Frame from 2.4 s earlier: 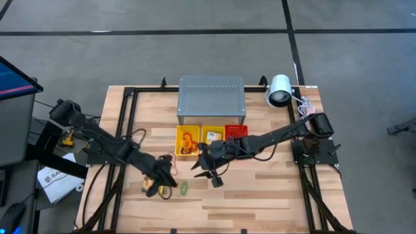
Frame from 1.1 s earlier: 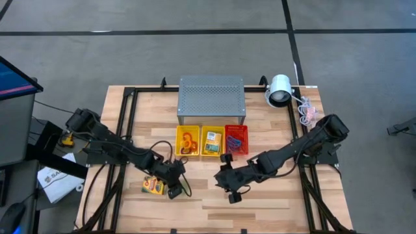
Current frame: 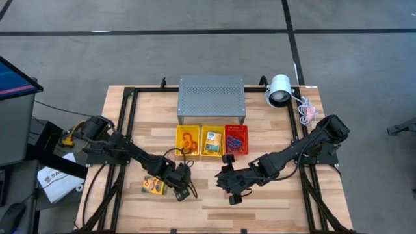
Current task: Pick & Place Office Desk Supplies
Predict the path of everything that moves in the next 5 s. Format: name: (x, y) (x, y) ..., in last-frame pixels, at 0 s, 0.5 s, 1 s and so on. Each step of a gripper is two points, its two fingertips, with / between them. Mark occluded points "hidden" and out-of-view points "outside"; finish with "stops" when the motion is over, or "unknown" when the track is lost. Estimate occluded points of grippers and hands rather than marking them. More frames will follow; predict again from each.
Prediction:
robot's left gripper: (182, 185)/(184, 189) (182, 183)/(183, 185) (183, 176)/(183, 176) (180, 158)/(180, 158) (184, 141)/(184, 141) (188, 142)/(188, 142) (191, 141)/(192, 143) (190, 135)/(193, 142) (180, 136)/(183, 143) (167, 161)/(168, 169) (163, 160)/(167, 167)

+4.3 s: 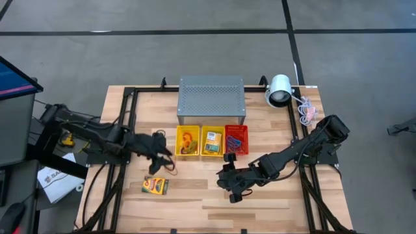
pink rubber band: (172, 164) (172, 164) (172, 164) (172, 164) hidden hidden hidden (169, 170) (166, 171) (172, 171) (178, 172)
robot's left gripper: (173, 155)/(173, 163) (163, 159)/(167, 166) (165, 159)/(169, 165) (163, 162)/(168, 168) (165, 165)/(170, 171) (164, 164)/(169, 170) (164, 164)/(167, 168) (164, 167)/(164, 167) (163, 166)/(163, 166) (171, 164)/(171, 164) (178, 168)/(178, 168)
robot's right gripper: (218, 181)/(217, 174) (217, 181)/(216, 174) (217, 181)/(216, 174) (217, 181)/(216, 174) (217, 181)/(216, 174) (217, 181)/(216, 174) (217, 181)/(216, 174) (217, 181)/(216, 174) (217, 181)/(216, 174) (212, 178)/(211, 171) (203, 173)/(202, 161)

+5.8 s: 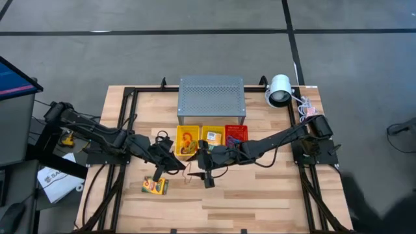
pink rubber band: (188, 173) (188, 172) (188, 172) (192, 173) (202, 166) hidden hidden hidden hidden hidden hidden
robot's left gripper: (186, 168)/(186, 168) (188, 168)/(188, 168) (189, 167)/(189, 167) (190, 163)/(189, 167) (192, 158)/(188, 169) (191, 160)/(188, 170) stops
robot's right gripper: (188, 174)/(187, 162) (187, 175)/(185, 164) (187, 170)/(187, 169) (188, 171)/(188, 171) (192, 166)/(192, 166) (211, 148)/(211, 148) (227, 136)/(227, 136) (235, 136)/(235, 136) (236, 144)/(236, 144) (235, 145)/(235, 145) (235, 148)/(236, 143)

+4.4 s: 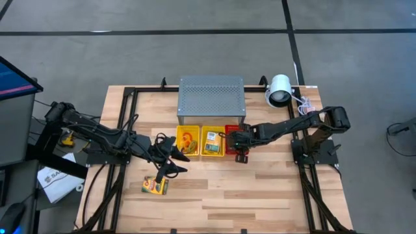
robot's left gripper: (190, 161)/(188, 170) (190, 161)/(188, 170) (190, 161)/(188, 170) (189, 162)/(187, 171) (187, 163)/(185, 172) (181, 168)/(179, 177) (161, 182)/(159, 191) (150, 182)/(150, 191) (149, 187)/(150, 197) (149, 179)/(150, 192) (154, 173)/(154, 186)
robot's right gripper: (235, 145)/(235, 145) (235, 148)/(236, 144) (235, 148)/(236, 139) (237, 142)/(237, 133) (233, 142)/(234, 132) (211, 159)/(210, 148) (202, 186)/(199, 172) (196, 202)/(193, 189) (190, 202)/(187, 189) stops

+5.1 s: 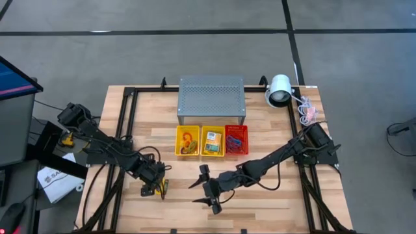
yellow crayon box: (155, 185) (155, 185) (155, 186) (155, 187) (154, 193) (152, 199) (153, 200) (153, 200) (153, 200) (168, 189) (167, 177)
robot's left gripper: (155, 173)/(155, 186) (153, 177)/(153, 189) (153, 178)/(154, 191) (153, 178)/(155, 191) (153, 188)/(153, 202) (161, 189)/(161, 203) (158, 193)/(160, 206) (151, 199)/(154, 210) (146, 206)/(148, 217) (162, 194)/(163, 205) (159, 180)/(162, 191)

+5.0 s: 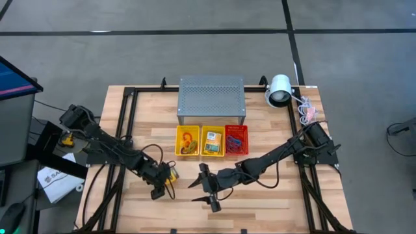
yellow crayon box: (167, 177) (161, 171) stops
robot's left gripper: (159, 180)/(162, 191) (155, 173)/(159, 184) (158, 168)/(162, 179) (160, 167)/(163, 179) (161, 164)/(163, 180) (155, 165)/(157, 181) (153, 166)/(157, 181) (152, 162)/(156, 176) (153, 164)/(156, 178) stops

